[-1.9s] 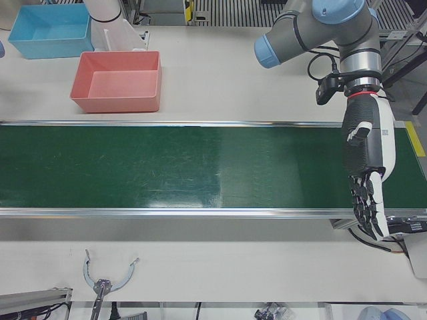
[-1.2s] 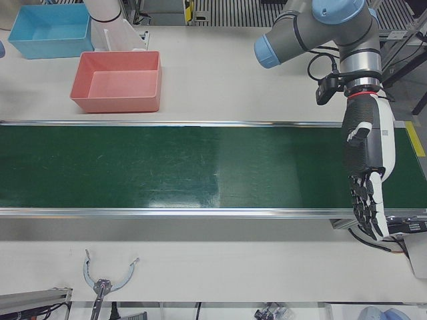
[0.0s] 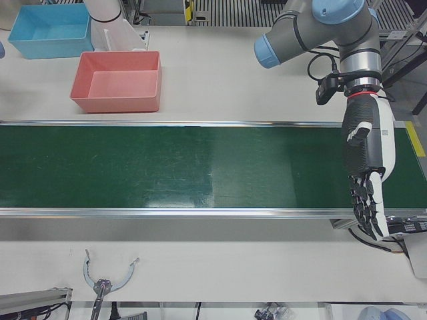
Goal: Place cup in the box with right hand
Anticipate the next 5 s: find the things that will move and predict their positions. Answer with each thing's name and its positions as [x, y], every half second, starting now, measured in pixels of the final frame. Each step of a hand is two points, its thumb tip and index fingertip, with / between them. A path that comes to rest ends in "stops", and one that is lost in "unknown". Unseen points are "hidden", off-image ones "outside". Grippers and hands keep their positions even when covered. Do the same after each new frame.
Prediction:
blue plastic cup: [1, 49] [1, 49] [1, 50] [1, 50] [1, 50] [0, 50] [0, 51] [0, 51] hidden [1, 20] [20, 32]

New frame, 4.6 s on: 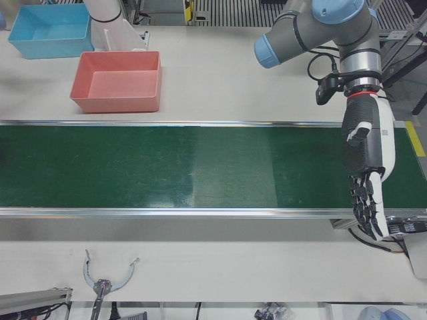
blue plastic cup: [1, 20] [23, 34] [46, 48] [58, 50] [70, 53] [84, 67] [99, 81] [112, 88] [125, 87] [138, 86] [143, 84]
left robot hand: outside outside [33, 39]/[51, 50] [46, 38]/[63, 50] [60, 38]/[76, 53] [72, 39]/[85, 61] [85, 41]/[94, 69] [92, 41]/[99, 74] outside outside outside

